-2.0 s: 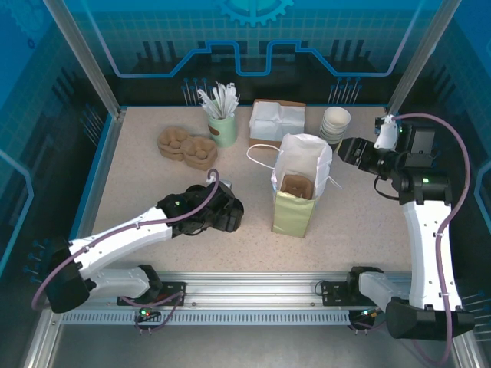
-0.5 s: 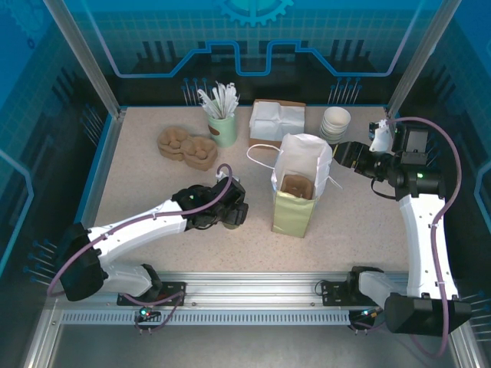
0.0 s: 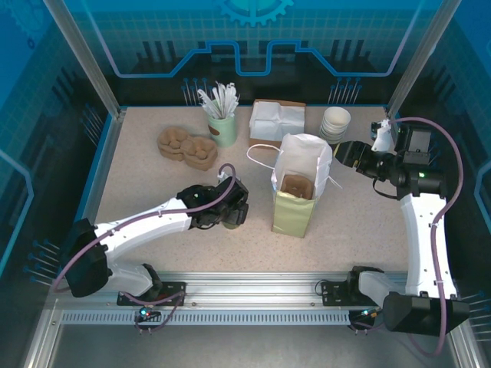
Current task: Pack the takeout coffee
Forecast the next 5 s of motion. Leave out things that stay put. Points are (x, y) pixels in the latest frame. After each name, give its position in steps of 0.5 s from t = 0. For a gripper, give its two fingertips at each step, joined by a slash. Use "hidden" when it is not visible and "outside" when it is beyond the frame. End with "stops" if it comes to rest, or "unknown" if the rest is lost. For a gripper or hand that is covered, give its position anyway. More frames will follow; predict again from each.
green coffee cup with black lid: (232, 213) (232, 213) (232, 213) (233, 214) (235, 204) (233, 186) (231, 174) (229, 167) (230, 159) (234, 149) (239, 149)
green paper bag with white handles: (298, 185) (298, 185) (298, 185) (298, 185) (298, 185) (298, 185) (297, 184) (295, 183) (287, 179) (269, 169) (261, 167)
brown pulp cup carrier: (295, 195) (295, 195) (295, 195) (295, 195) (295, 195) (295, 195) (295, 194) (294, 194) (287, 189) (269, 178) (260, 177)
robot's left gripper: (218, 204)/(240, 210) (219, 204)/(240, 210) (219, 206)/(241, 212) (221, 206)/(240, 211) (223, 199)/(242, 204) (217, 178)/(238, 185) (209, 163)/(231, 171) (206, 160)/(228, 168) (209, 154)/(231, 163) (210, 145)/(232, 155) (223, 142)/(244, 153)
robot's right gripper: (336, 151)/(348, 157) (337, 151)/(348, 157) (336, 151)/(347, 158) (335, 149)/(346, 155) (328, 129)/(340, 131) (307, 133)/(320, 128) (301, 140)/(312, 134) (300, 144)/(305, 141) (293, 136)/(293, 136) (280, 125)/(280, 125) (269, 128)/(269, 128)

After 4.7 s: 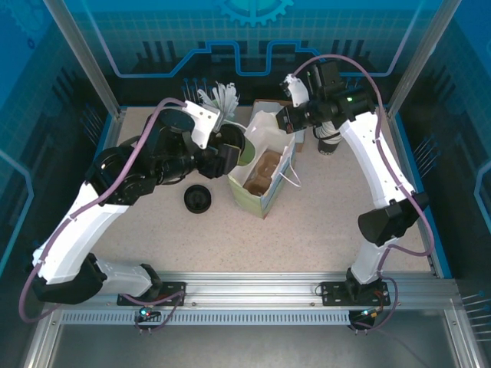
green coffee cup with black lid: (236, 145) (241, 151) (247, 157) (252, 163) (257, 168) (260, 172) (261, 173) (261, 174) stops
green paper bag with white handles: (262, 166) (259, 169) (256, 172) (253, 175) (256, 174) (257, 175) (258, 177) (259, 179) stops
brown pulp cup carrier: (262, 174) (259, 179) (255, 184) (252, 189) (254, 191) (256, 193) (257, 194) stops
robot's left gripper: (214, 139)/(236, 150) (225, 155)/(245, 165) (223, 157)/(242, 165) (233, 160)/(253, 169) (243, 165)/(263, 174) (246, 167)/(267, 176) (249, 168)/(269, 175) (246, 169)/(266, 176) (249, 167)/(269, 173) (244, 172)/(264, 176) (247, 172)/(266, 176)
robot's right gripper: (277, 123)/(277, 123) (265, 135)/(265, 135) (263, 140)/(263, 140) (266, 136)/(266, 136) (270, 136)/(270, 136) (268, 137)/(268, 137) (270, 138)/(270, 138) (273, 142)/(273, 142) (270, 143)/(270, 143) (266, 144)/(266, 144) (264, 146)/(264, 146)

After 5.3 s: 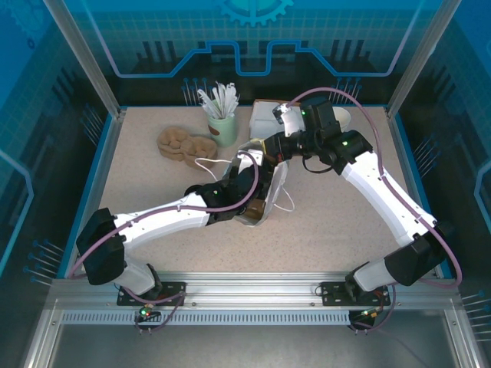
green coffee cup with black lid: (259, 178) (258, 178) (257, 178) (257, 178) (256, 178) (256, 178) (255, 182) (253, 187) stops
robot's right gripper: (264, 146)/(264, 146) (264, 145)/(264, 145) (264, 146)/(264, 146) (263, 146)/(263, 146) (262, 147)/(262, 147) (263, 146)/(263, 146) (264, 144)/(264, 144) (264, 144)/(264, 144) (264, 149)/(264, 149) (266, 146)/(273, 144) (282, 131)/(292, 130)

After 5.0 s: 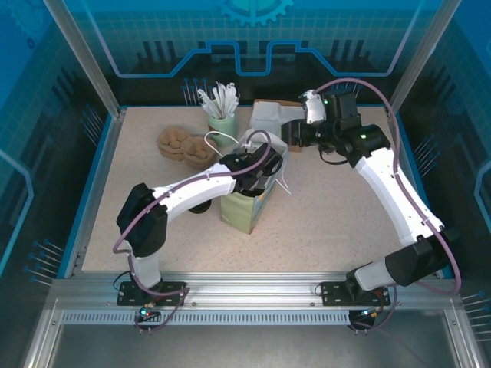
green coffee cup with black lid: (252, 189) (252, 184) (254, 183) (255, 182) (256, 181) (256, 180) (258, 180) (261, 178) (263, 177) (263, 175) (264, 173)
green paper bag with white handles: (252, 182) (252, 180) (253, 179) (254, 178) (255, 177) (256, 177) (257, 176) (259, 176) (260, 176) stops
robot's left gripper: (245, 175)/(263, 177) (247, 171)/(264, 172) (249, 169)/(266, 170) (251, 167)/(267, 168) (253, 166)/(269, 167) (253, 166)/(270, 167) (251, 166)/(271, 168) (248, 168)/(275, 169) (248, 168)/(275, 169) (248, 167)/(275, 167) (246, 165)/(274, 164)
robot's right gripper: (282, 132)/(292, 130) (305, 137)/(316, 138) (303, 148)/(313, 149) (301, 150)/(311, 151) (296, 148)/(305, 150) (288, 145)/(297, 147) (282, 149)/(292, 151) (281, 154)/(290, 156) (285, 156)/(289, 156) (293, 154)/(293, 154) (296, 155)/(296, 155)

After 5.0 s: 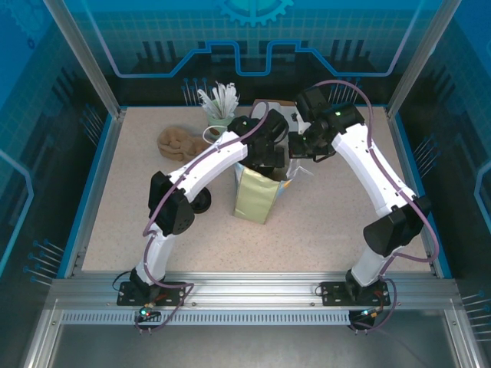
green coffee cup with black lid: (264, 173) (266, 175) (268, 177) (269, 178) (262, 181) (254, 183) (250, 185) stops
green paper bag with white handles: (262, 174) (265, 176) (267, 178) (268, 180) (261, 183) (254, 186) stops
brown pulp cup carrier: hidden hidden hidden (270, 192) (263, 194) (256, 196) (252, 197) stops
robot's left gripper: (246, 165)/(274, 164) (250, 159)/(279, 159) (249, 154)/(279, 152) (239, 131)/(271, 124) (203, 122)/(233, 112) (192, 113)/(222, 102) (192, 111)/(222, 101) (174, 92)/(204, 81) (180, 98)/(208, 89) (190, 110)/(215, 103) (206, 124)/(222, 118)
robot's right gripper: (296, 155)/(296, 155) (296, 152)/(296, 152) (294, 155)/(294, 155) (291, 161)/(291, 161) (288, 170)/(288, 170) (277, 167)/(277, 167) (271, 162)/(274, 163) (289, 128)/(300, 133) (292, 119)/(301, 123) (293, 135)/(302, 138) (296, 139)/(305, 142)

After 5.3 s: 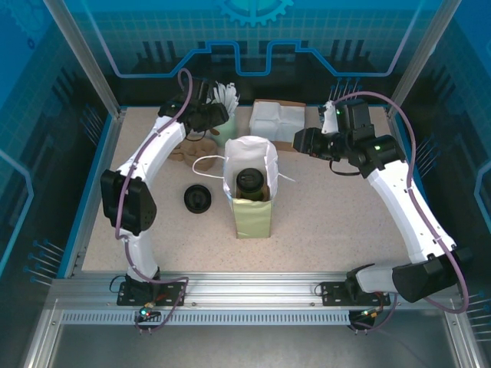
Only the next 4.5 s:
robot's left gripper: (209, 122)/(222, 117) (212, 118)/(225, 113) (212, 115)/(225, 110) (211, 115)/(224, 112) (211, 115)/(222, 112) (212, 117)/(220, 115) (214, 117)/(217, 117) (212, 112)/(215, 112) (202, 95)/(205, 94) (190, 90)/(193, 89)

